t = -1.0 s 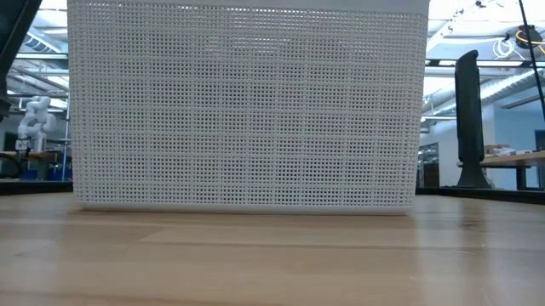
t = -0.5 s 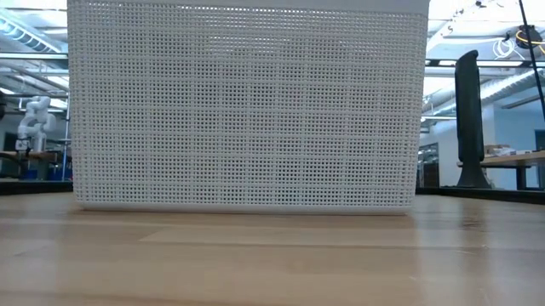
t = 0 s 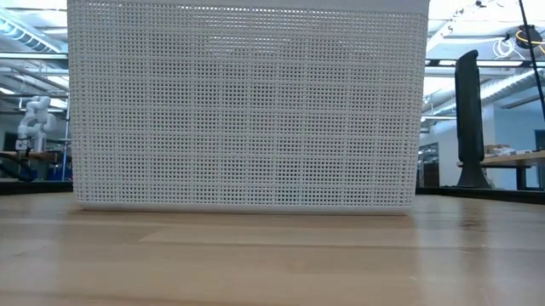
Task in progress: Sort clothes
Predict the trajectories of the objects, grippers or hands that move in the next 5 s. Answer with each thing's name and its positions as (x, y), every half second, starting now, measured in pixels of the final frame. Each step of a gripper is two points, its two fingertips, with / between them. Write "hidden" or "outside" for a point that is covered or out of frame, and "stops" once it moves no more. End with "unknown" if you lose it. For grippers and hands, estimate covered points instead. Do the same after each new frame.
white perforated laundry basket: (248, 100) (250, 105) (253, 110) (262, 120) (271, 129) (278, 133) stops
left gripper: outside outside (118, 29)/(124, 25) (153, 55)/(158, 51) (189, 81)/(191, 77) (198, 81)/(198, 76) (202, 45)/(198, 51) (185, 54)/(186, 64) (168, 63)/(173, 77) (152, 72)/(161, 90) (133, 59)/(143, 77)
right gripper: outside outside (327, 20)/(329, 26) (325, 52)/(325, 53) (324, 84)/(321, 80) (328, 96)/(325, 90) (336, 64)/(337, 65) (348, 67)/(348, 73) (360, 69)/(358, 81) (372, 72)/(369, 89) (394, 43)/(389, 62)

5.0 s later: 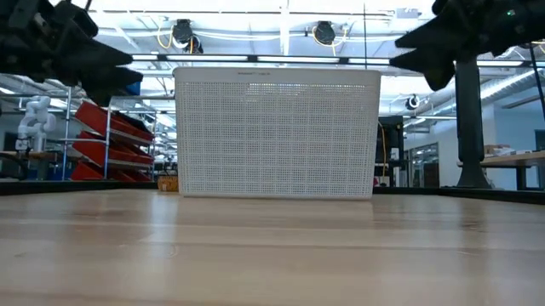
left gripper: (133, 59)/(143, 77) (142, 64)/(148, 79) stops
right gripper: (394, 43)/(389, 62) (408, 56)/(399, 76) (410, 76)/(402, 94) (419, 87)/(410, 103) (433, 89)/(420, 103) (432, 95)/(424, 102) (427, 98)/(423, 102) stops

